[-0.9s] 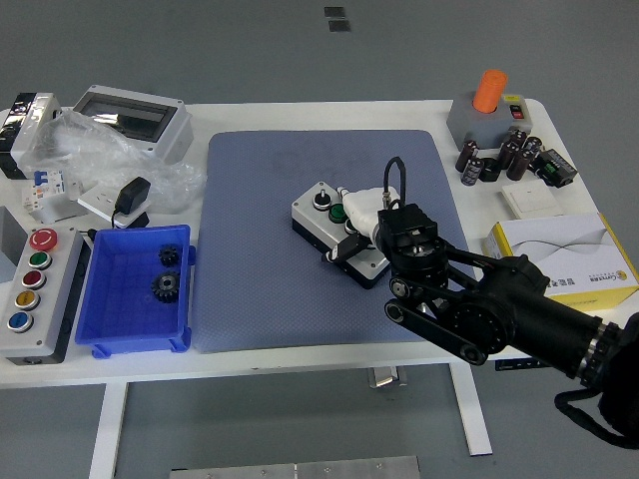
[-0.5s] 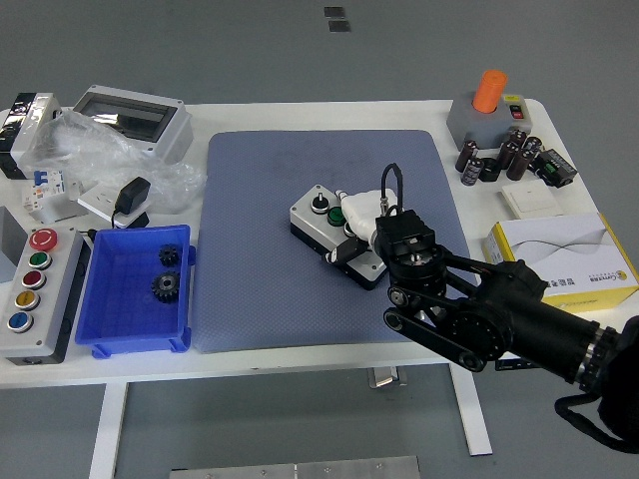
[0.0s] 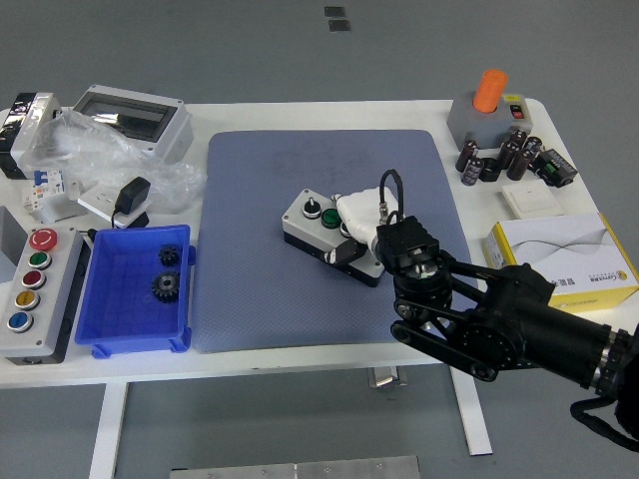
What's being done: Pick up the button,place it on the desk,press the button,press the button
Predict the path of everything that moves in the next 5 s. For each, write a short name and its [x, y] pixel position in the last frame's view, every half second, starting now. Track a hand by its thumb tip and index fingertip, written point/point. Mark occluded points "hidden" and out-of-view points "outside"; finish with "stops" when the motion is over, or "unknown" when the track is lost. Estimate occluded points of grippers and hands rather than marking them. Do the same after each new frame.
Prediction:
grey four-button control box: [335, 237] [297, 233] [299, 257] [310, 252] [309, 256] [302, 250] stops
white five-fingered robot hand: [323, 259]/[332, 197] [290, 260]/[282, 195] [300, 285]/[274, 226] [304, 279]/[287, 220] [302, 280]/[290, 221] [312, 280]/[284, 209] [302, 273]/[279, 195] [333, 216]/[335, 131] [354, 277]/[336, 216] [357, 246]/[327, 217] [364, 254]/[336, 224]

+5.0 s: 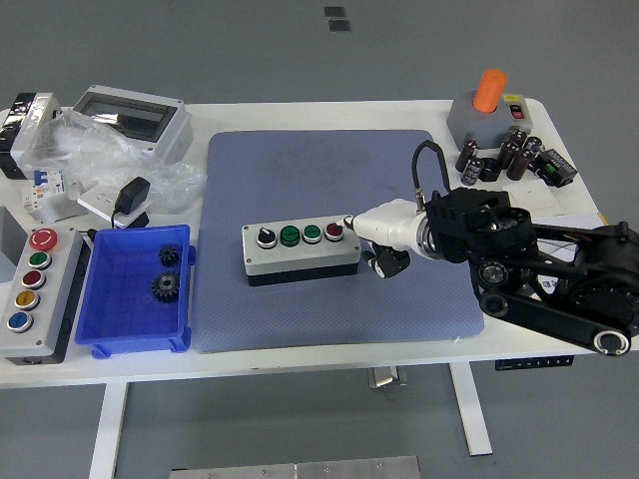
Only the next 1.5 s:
white five-fingered robot hand: [364, 254]/[336, 224] [365, 262]/[336, 231] [337, 207]/[310, 161] [397, 109]/[423, 48]

